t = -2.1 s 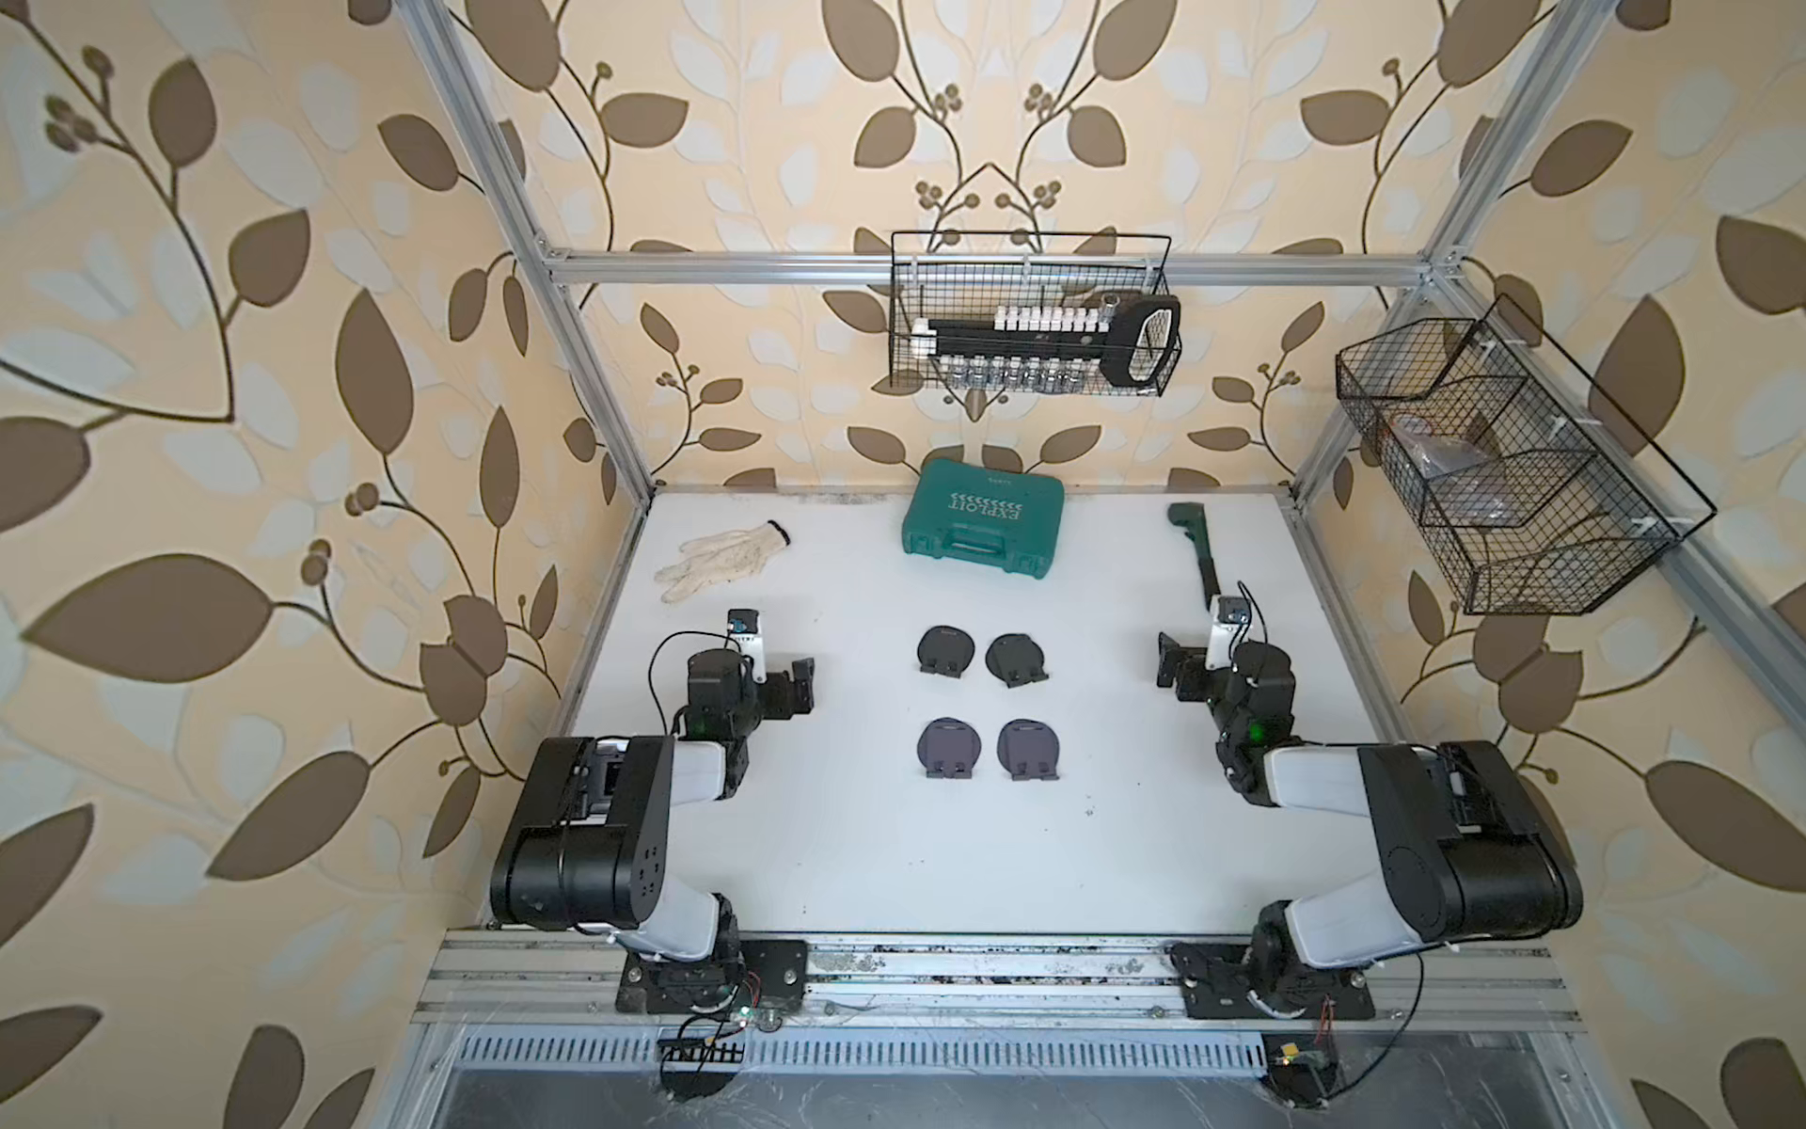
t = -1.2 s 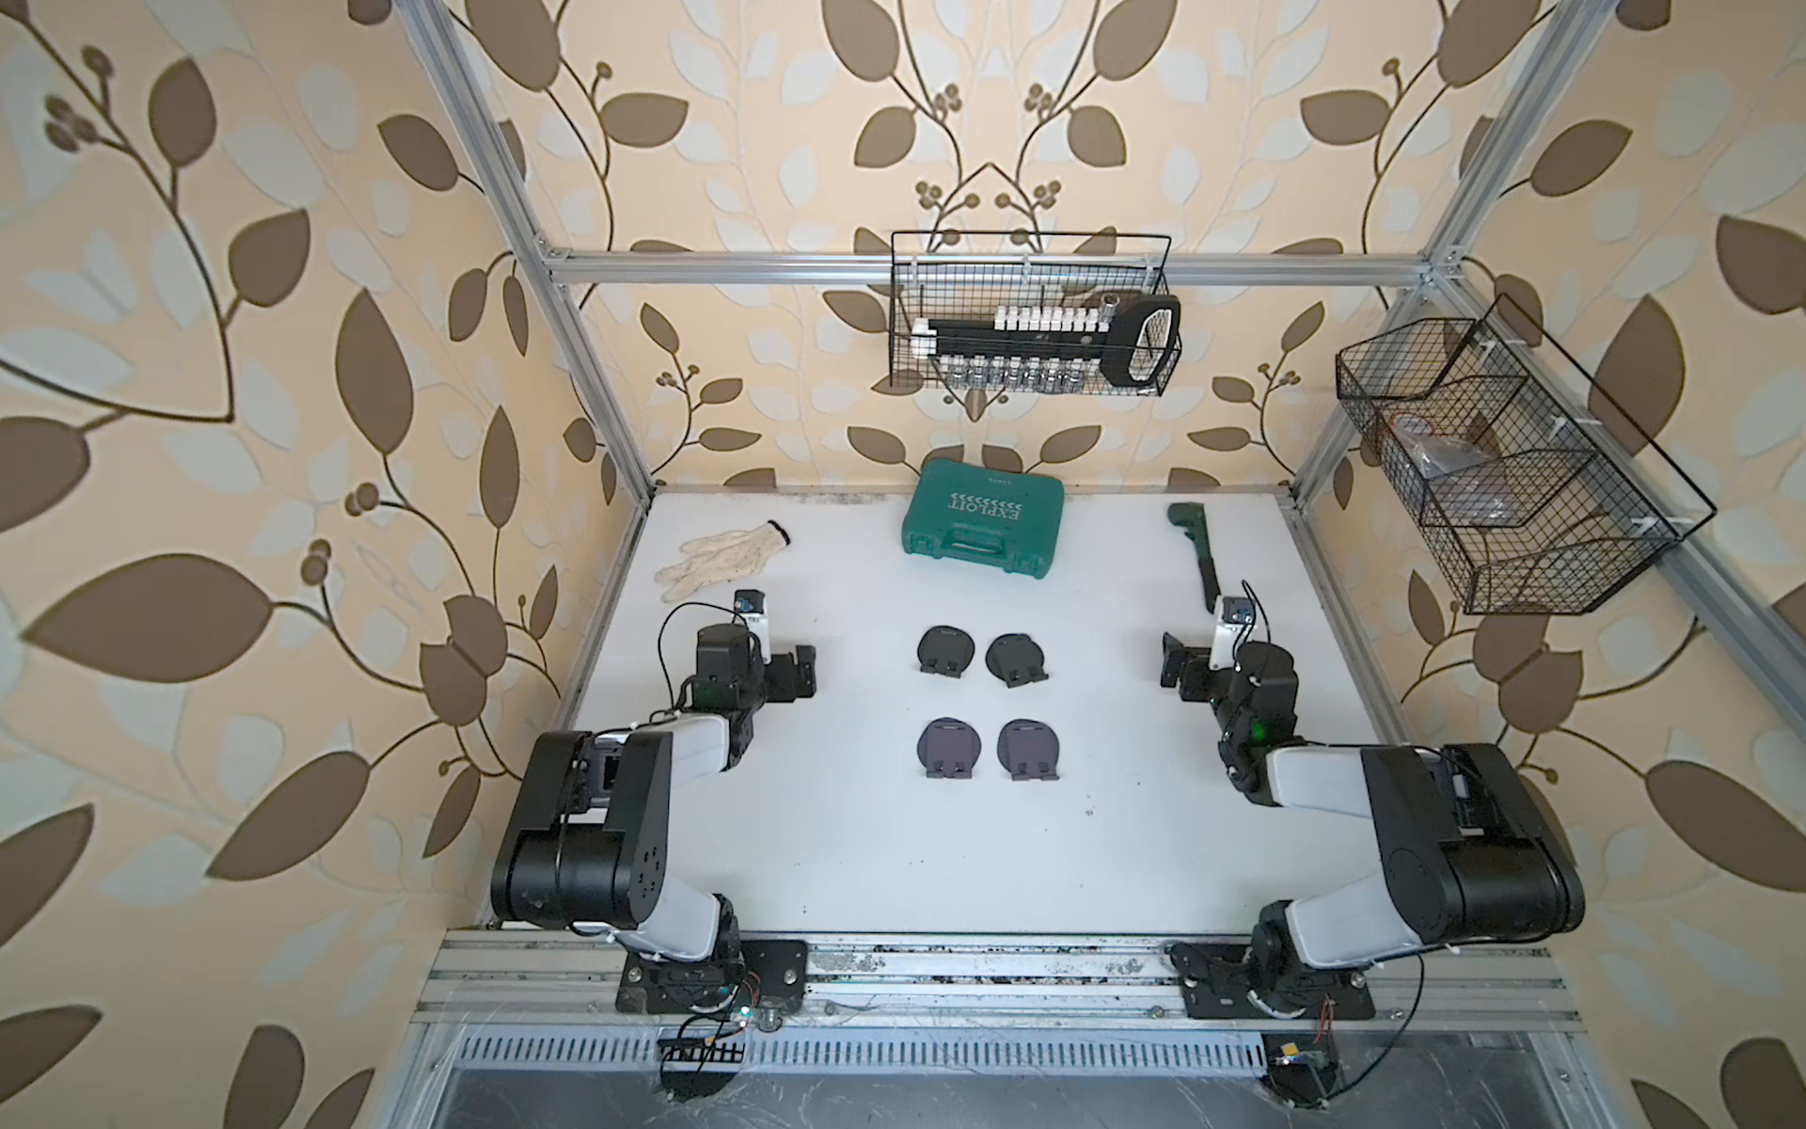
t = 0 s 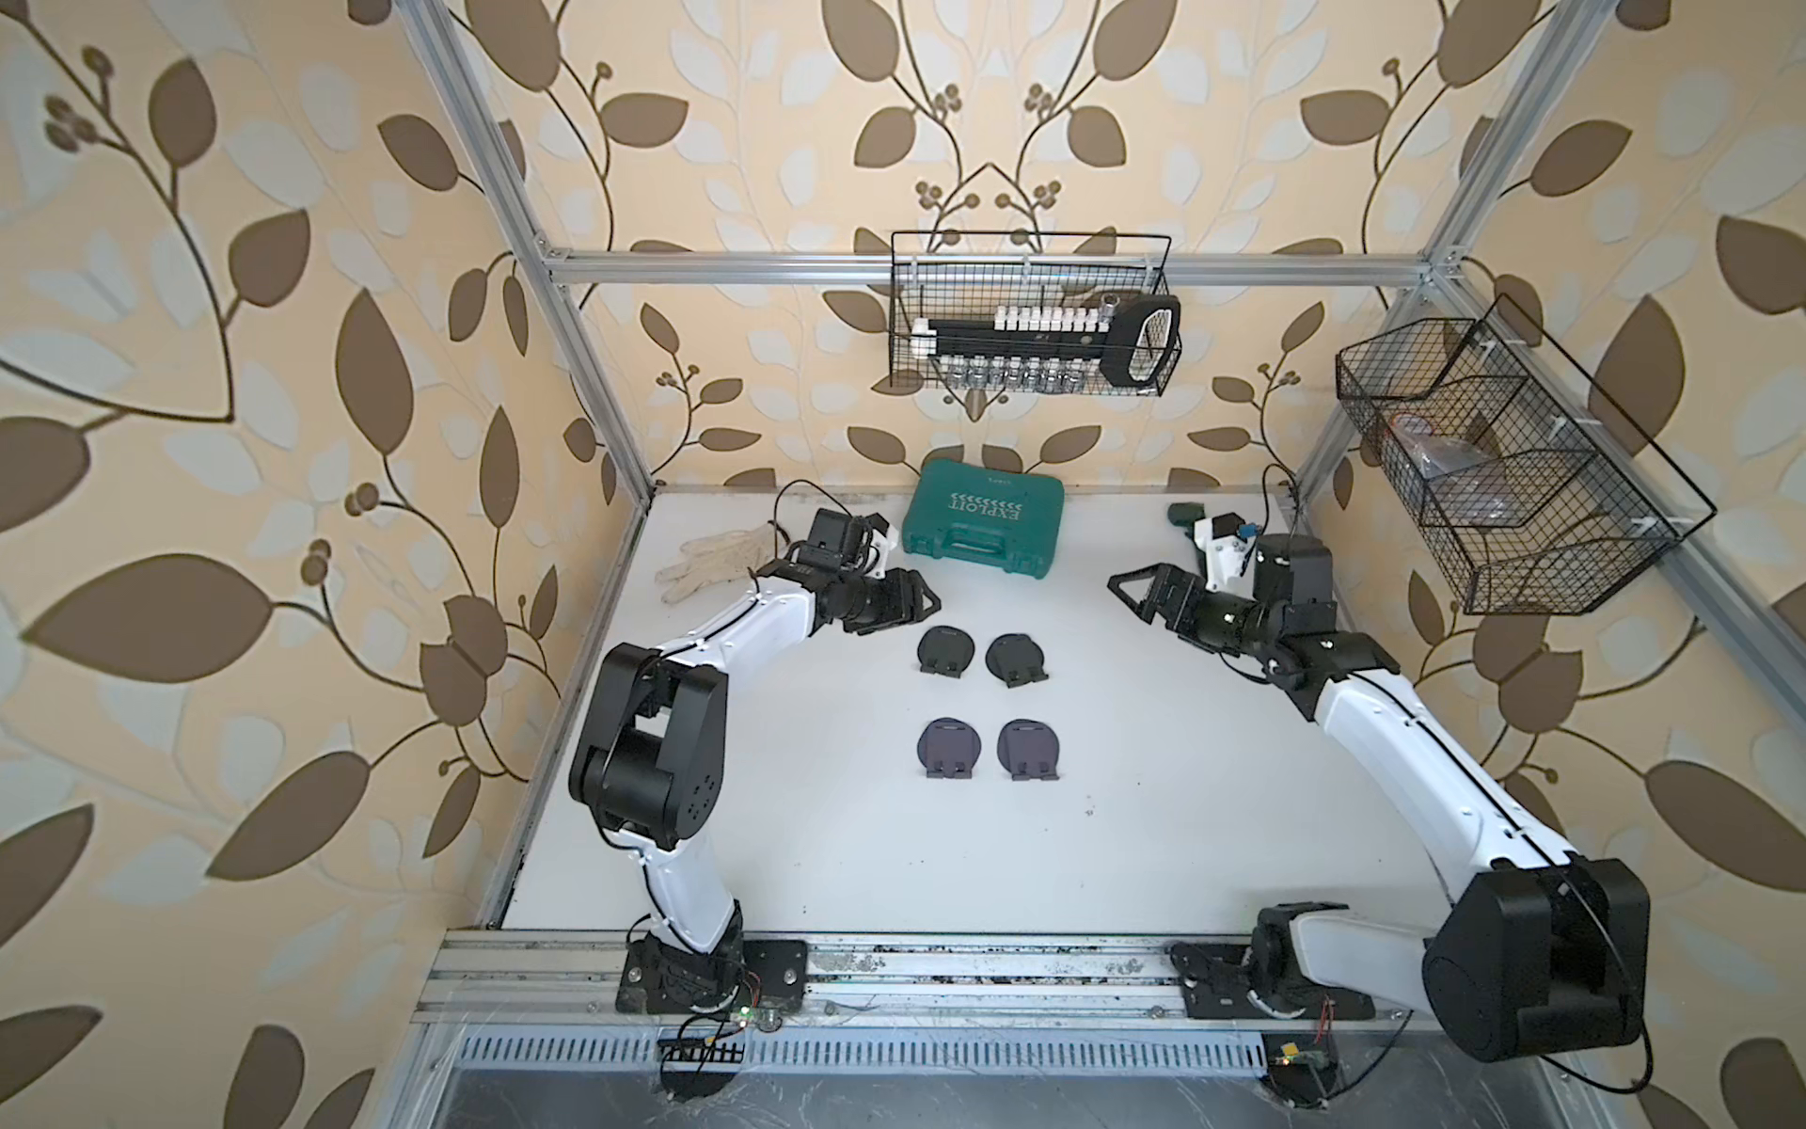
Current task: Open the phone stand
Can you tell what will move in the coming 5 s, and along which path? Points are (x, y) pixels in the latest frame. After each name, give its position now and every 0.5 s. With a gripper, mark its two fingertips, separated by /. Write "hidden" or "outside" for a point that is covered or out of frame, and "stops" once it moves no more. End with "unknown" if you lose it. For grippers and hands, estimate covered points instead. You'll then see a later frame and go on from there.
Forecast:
dark grey folding phone stand: (945, 649) (945, 649) (945, 649) (946, 650) (955, 651) (963, 647) (957, 645) (922, 618) (920, 632) (916, 626) (912, 619)
robot's left gripper: (905, 614)/(940, 606) (926, 638)/(954, 631) (921, 641)/(947, 632) (930, 642)/(950, 635) (944, 643)/(955, 639) (961, 632)/(964, 631) (959, 635)/(960, 635) (919, 595)/(920, 594) (906, 612)/(906, 612) stops
robot's right gripper: (1116, 583)/(1158, 605) (1076, 608)/(1114, 623) (1051, 630)/(1091, 644) (1045, 632)/(1085, 646) (1041, 633)/(1082, 647) (1037, 638)/(1076, 653) (1038, 639)/(1074, 653) (1036, 616)/(1057, 629) (970, 638)/(973, 643) (948, 644)/(951, 648) (932, 629)/(932, 630)

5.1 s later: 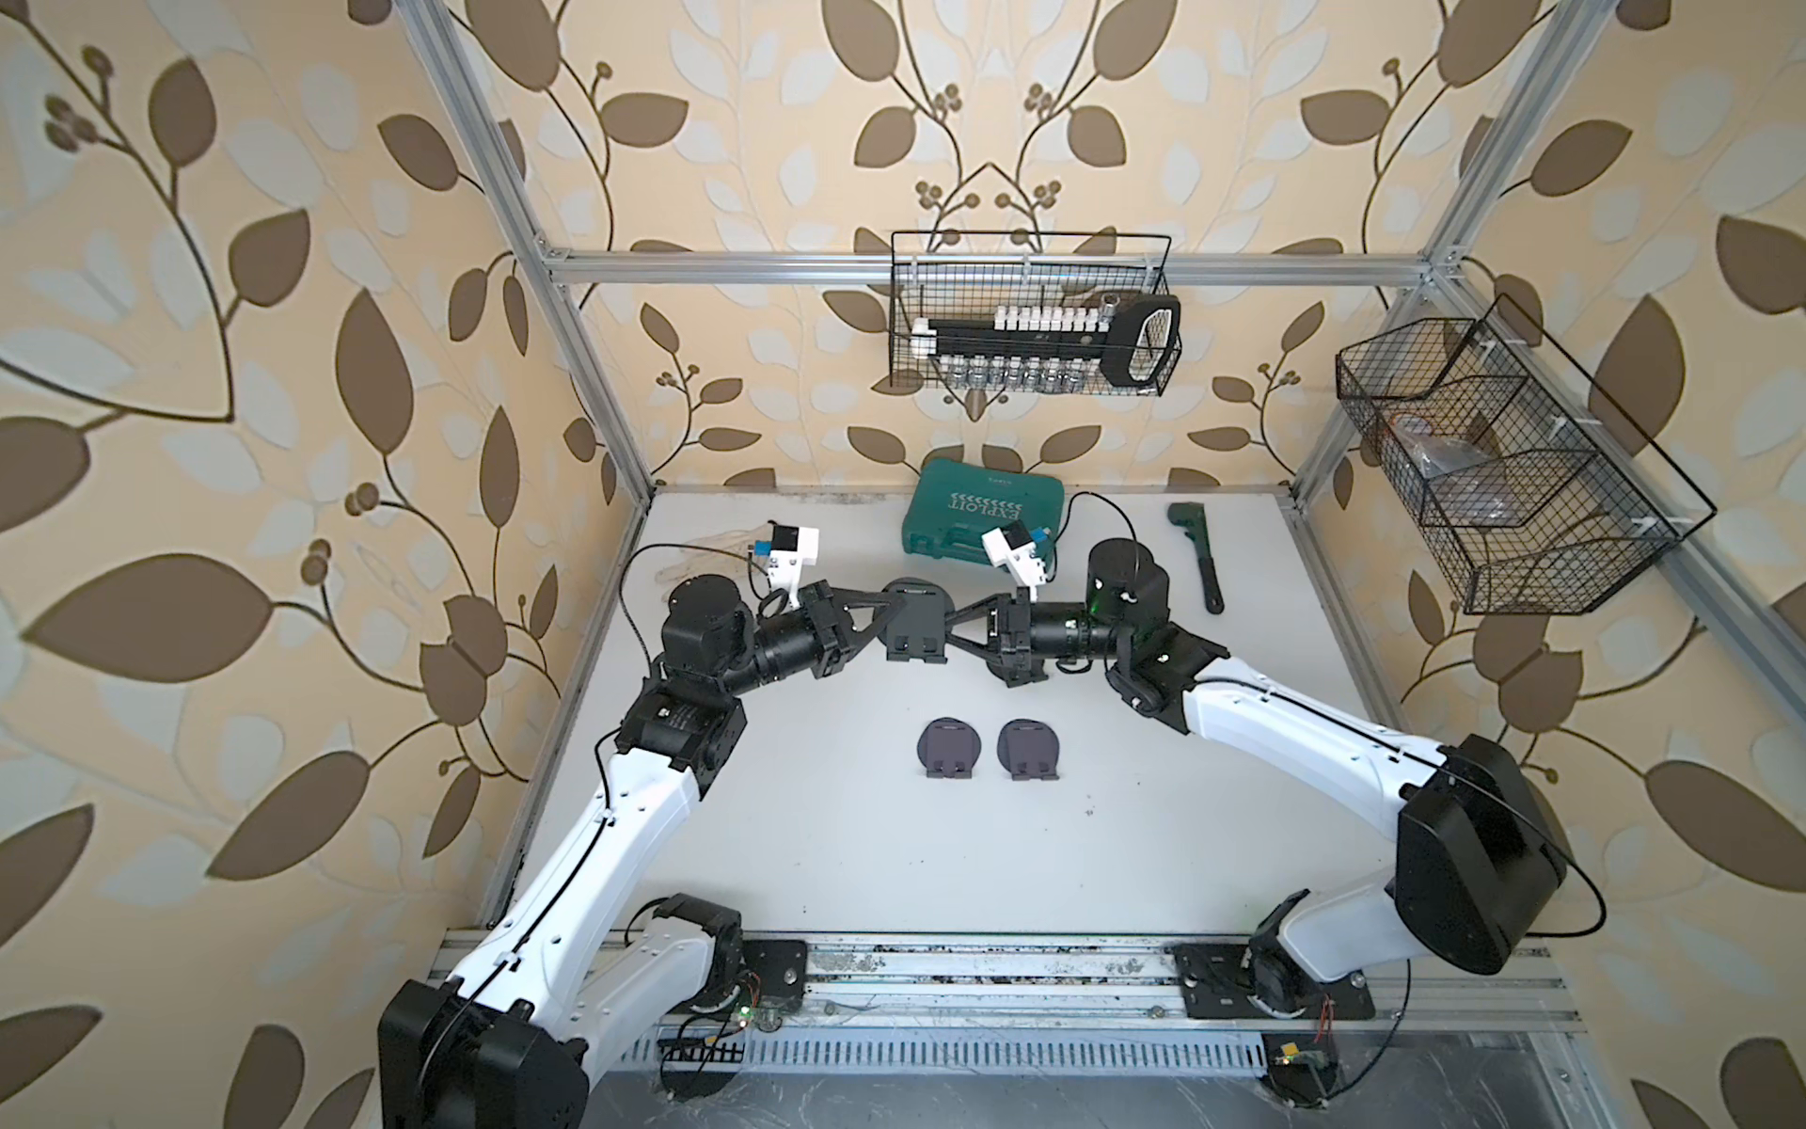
dark grey folding phone stand: (911, 618) (911, 624) (911, 633) (912, 639) (910, 638) (892, 618) (882, 627) (875, 618) (878, 616) stops
robot's left gripper: (905, 604)/(905, 603) (908, 613)/(914, 609) (913, 624)/(914, 623) (917, 616)/(918, 615) (923, 581)/(924, 581) (910, 571)/(911, 571) (878, 576)/(878, 576) stops
robot's right gripper: (931, 629)/(931, 630) (928, 631)/(929, 631) (924, 656)/(925, 657) (917, 671)/(917, 672) (925, 717)/(925, 719) (963, 673)/(968, 680) (935, 639)/(943, 655) (891, 636)/(897, 654) (870, 637)/(873, 648) (879, 631)/(879, 633) (886, 643)/(887, 644)

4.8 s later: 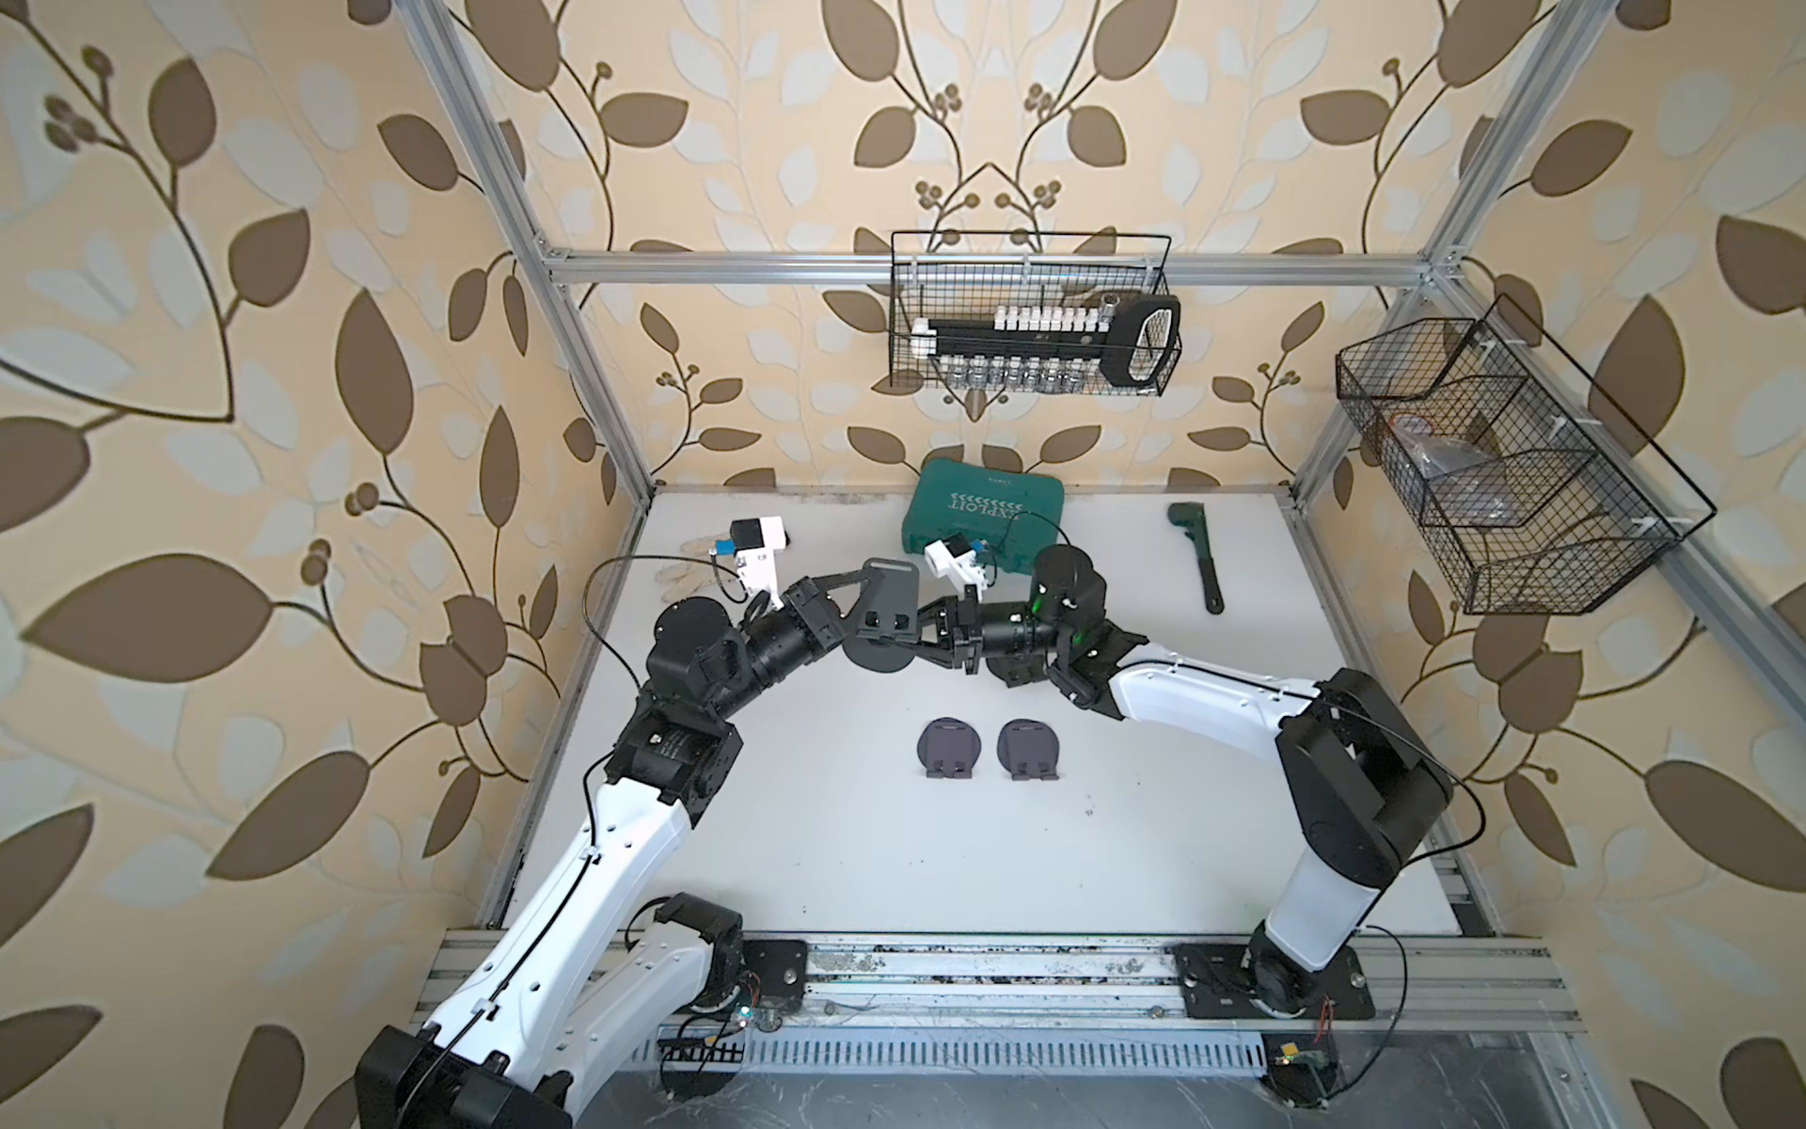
robot's left gripper: (876, 573)/(877, 572) (891, 569)/(892, 569) (885, 572)/(885, 571) (887, 582)/(888, 582) (883, 582)/(884, 582) (889, 597)/(890, 597) (908, 601)/(909, 602) (909, 600)/(910, 601) (911, 557)/(911, 557) (897, 570)/(899, 570) (883, 579)/(896, 576)
robot's right gripper: (883, 638)/(884, 640) (903, 643)/(904, 645) (900, 669)/(908, 678) (898, 657)/(901, 662) (901, 659)/(901, 661) (912, 668)/(913, 670) (930, 666)/(931, 668) (998, 620)/(1002, 633) (1019, 632)/(1024, 642) stops

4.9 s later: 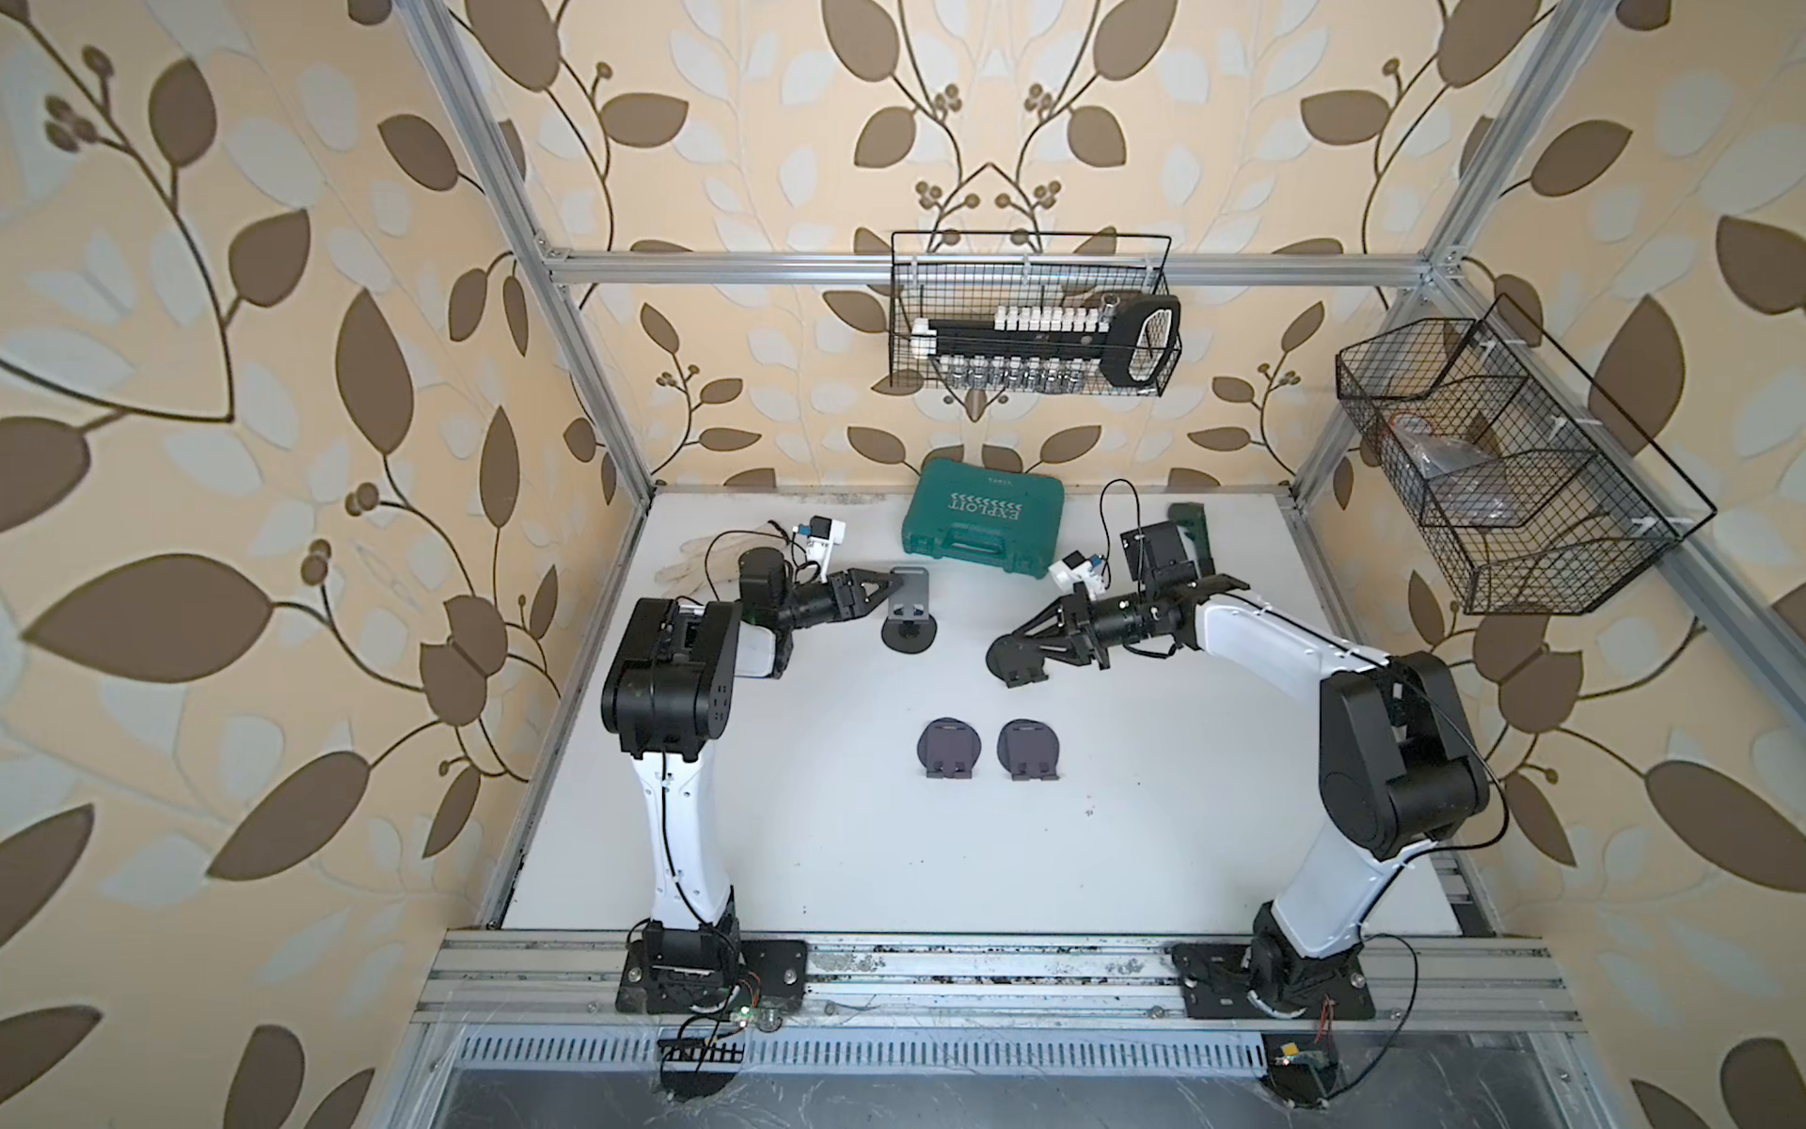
dark grey folding phone stand: (1016, 660) (1016, 660) (1016, 660) (1016, 660) (1017, 661) (1023, 663) (1032, 656) (1037, 656) (1034, 643) (1026, 605) (1013, 618)
robot's left gripper: (887, 582)/(899, 580) (910, 580)/(932, 582) (979, 652)/(1010, 650) (986, 674)/(1018, 669) (997, 656)/(1027, 652) (1006, 652)/(1029, 649) (1018, 655)/(1027, 653) (1042, 641)/(1043, 641) (1044, 615)/(1045, 615) (1018, 583)/(1019, 583) (1004, 596)/(1004, 596)
robot's right gripper: (1016, 636)/(1021, 645) (1041, 636)/(1047, 643) (1092, 651)/(1103, 664) (1094, 655)/(1106, 668) (1092, 658)/(1103, 670) (1087, 658)/(1099, 670) (1073, 670)/(1081, 679) (1078, 667)/(1085, 675) (1122, 633)/(1129, 642) (1100, 624)/(1104, 631) (1061, 643)/(1066, 647)

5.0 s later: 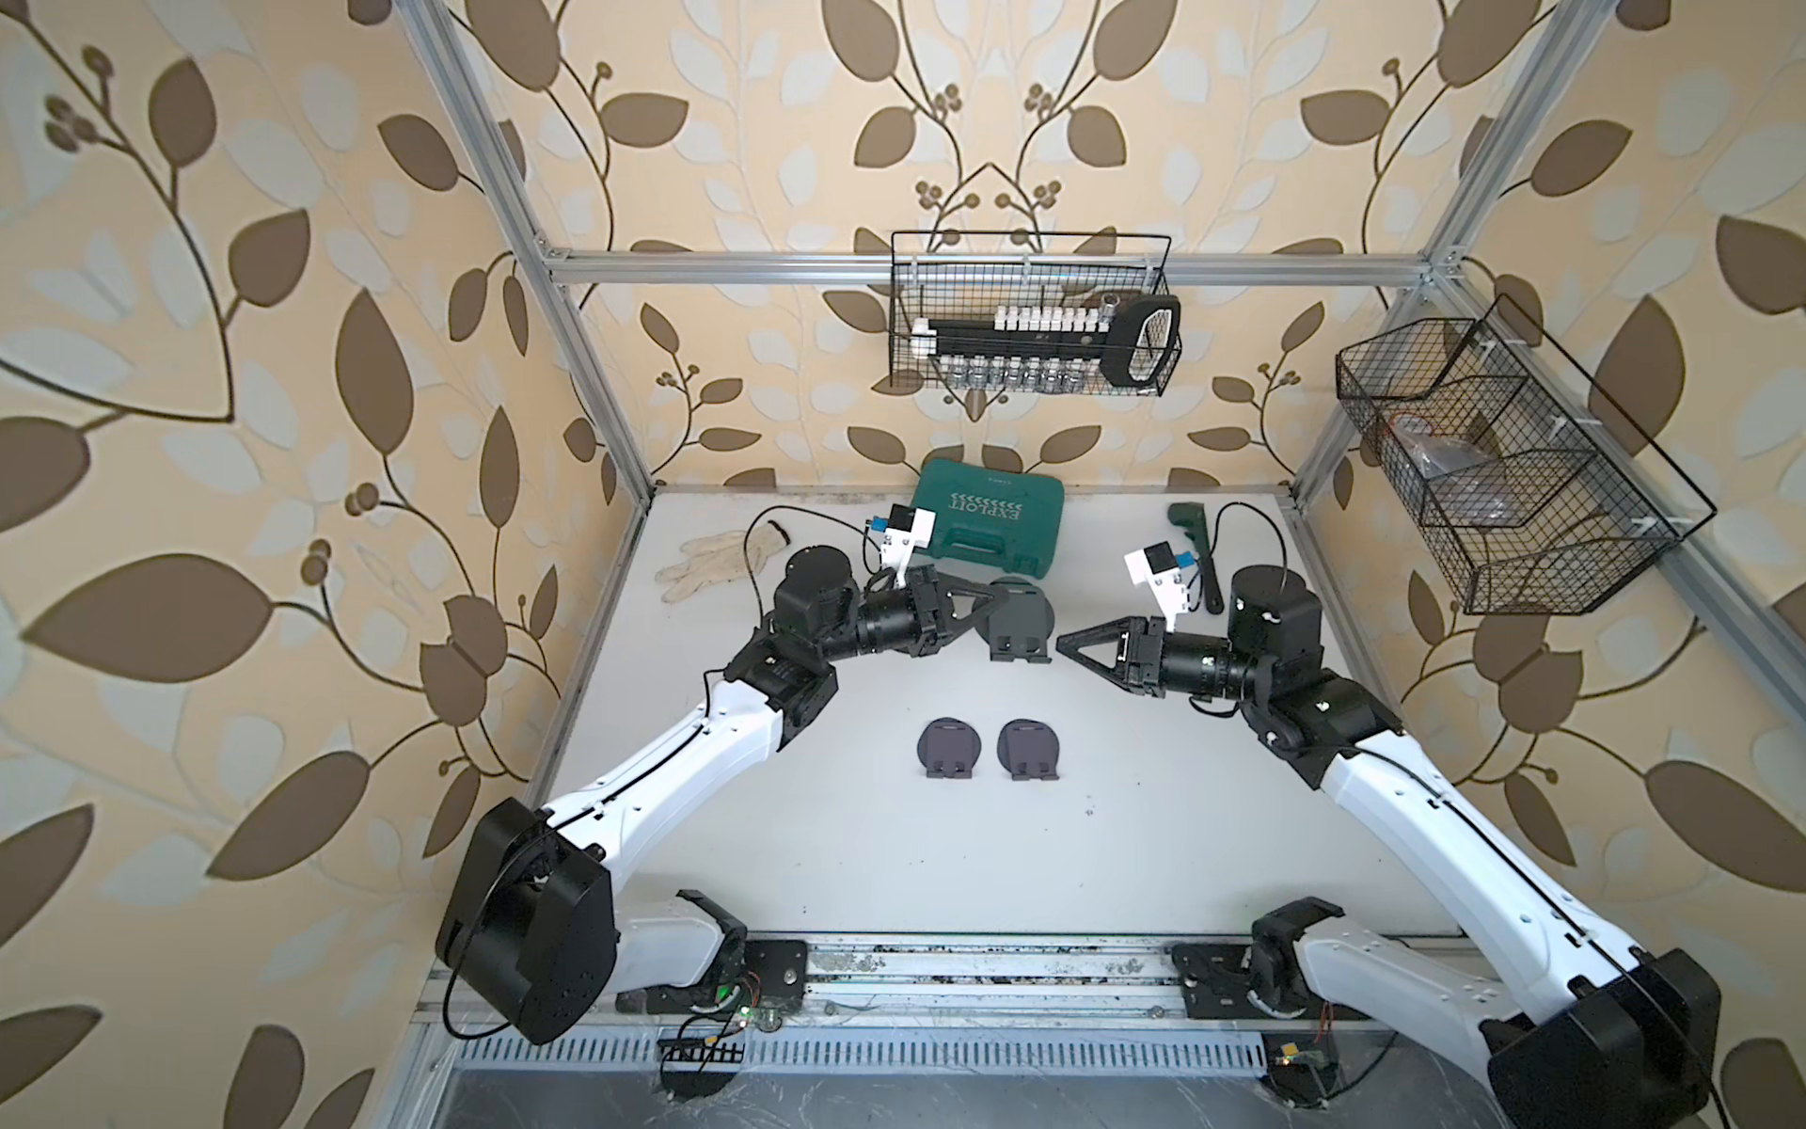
dark grey folding phone stand: (1013, 618) (1010, 621) (1008, 617) (996, 620) (984, 631) (983, 644) (981, 647) (976, 641) (976, 641) (967, 634) (958, 637)
robot's left gripper: (1004, 596)/(1005, 595) (1003, 600)/(1004, 599) (1008, 599)/(1008, 598) (994, 593)/(994, 593) (992, 604)/(993, 604) (986, 597)/(986, 596) (978, 614)/(978, 614) (973, 610)/(973, 609) (974, 612)/(974, 611) (969, 607)/(969, 606) (964, 598)/(964, 597)
robot's right gripper: (1061, 643)/(1066, 648) (1038, 650)/(1044, 654) (1025, 637)/(1029, 639) (1010, 634)/(1010, 636) (984, 672)/(984, 673) (1005, 660)/(1006, 662) (1025, 632)/(1032, 643) (1036, 625)/(1041, 635) (1006, 640)/(1009, 648) (990, 623)/(990, 624) (976, 632)/(977, 634)

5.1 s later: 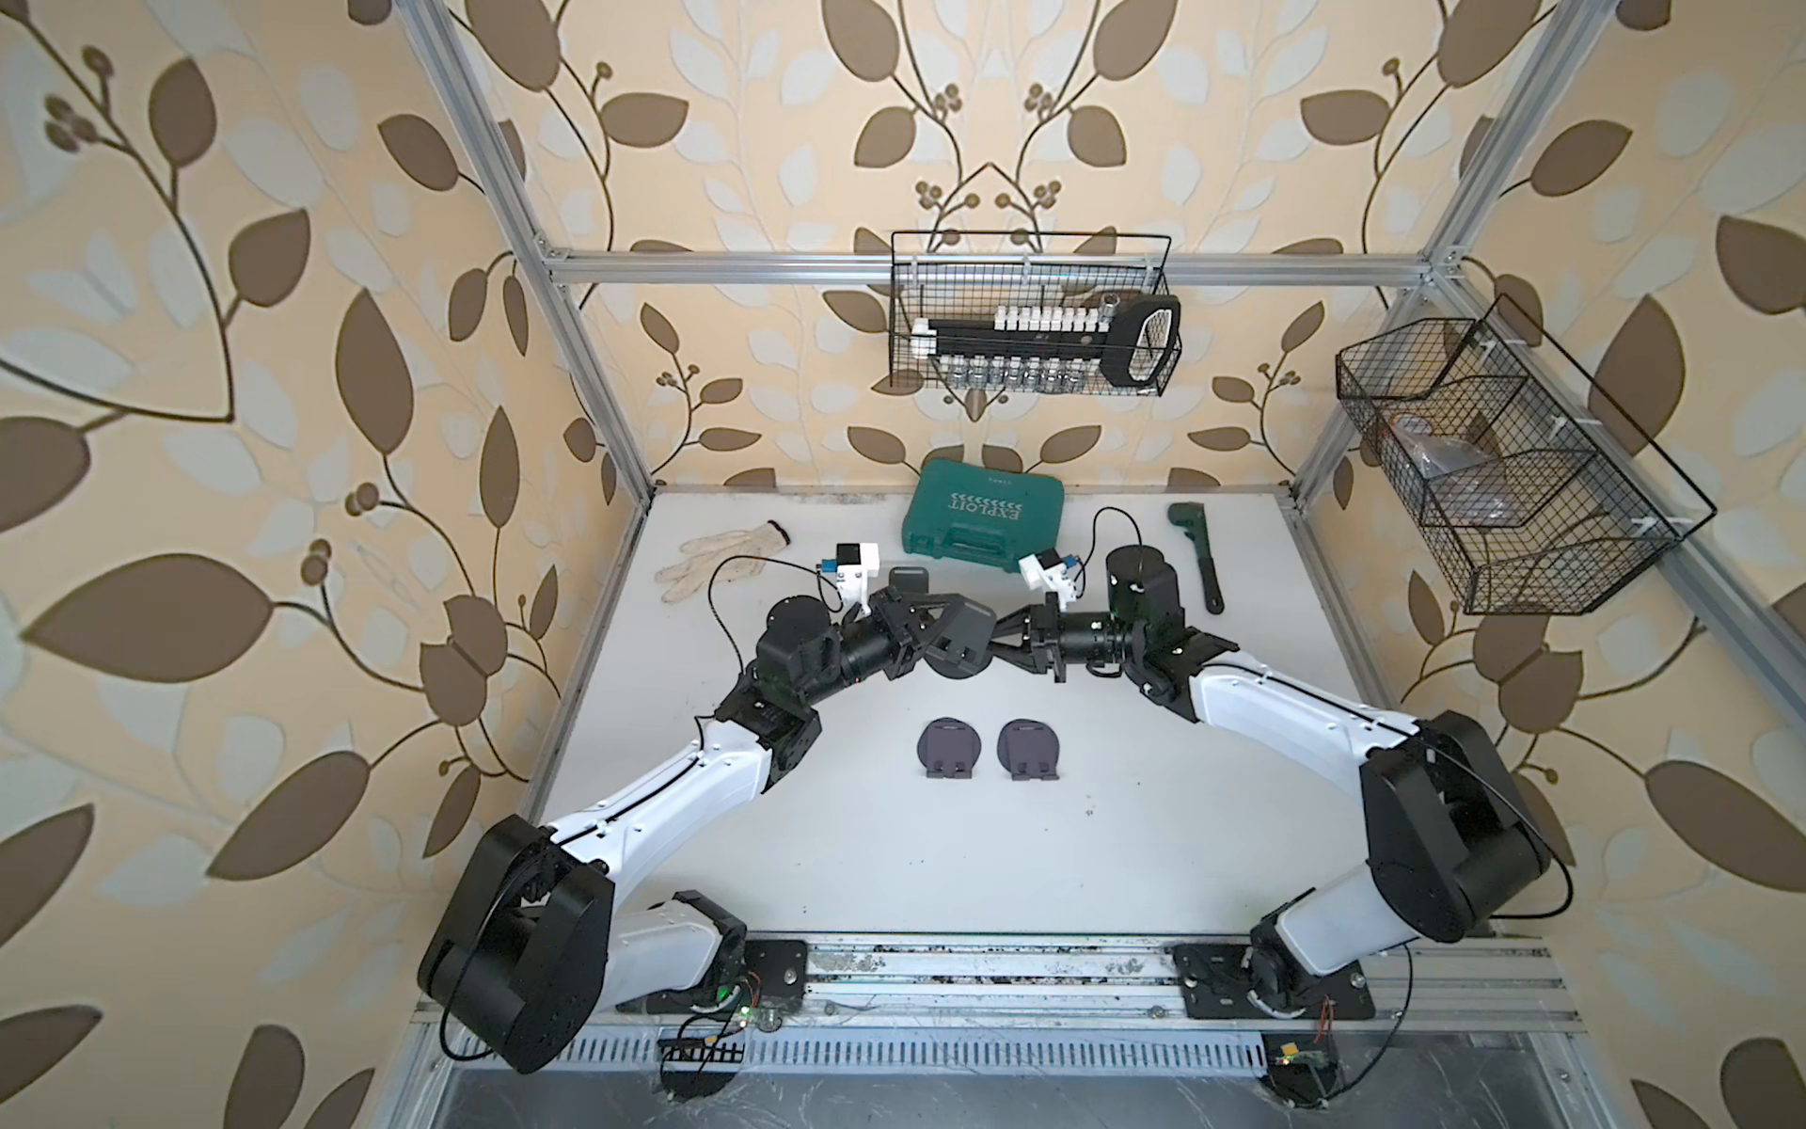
dark grey folding phone stand: (957, 638) (959, 639) (973, 637) (984, 662) (990, 686) (997, 673) (1001, 674) (1008, 681) stops
robot's left gripper: (963, 600)/(964, 599) (966, 593)/(967, 593) (991, 588)/(992, 588) (1008, 620)/(1017, 630) (990, 623)/(1015, 640) (964, 632)/(993, 654) (988, 634)/(1003, 652) (1008, 647)/(1009, 648) (1027, 639)/(1027, 640) stops
robot's right gripper: (972, 644)/(973, 645) (963, 654)/(963, 656) (992, 637)/(992, 639) (1012, 652)/(1012, 654) (1013, 659)/(1013, 661) (1022, 640)/(1022, 641) (1021, 639)/(1021, 641) (1014, 640)/(1014, 642) (1023, 638)/(1022, 647) (1040, 657)/(1040, 673) (1040, 677)/(1042, 688)

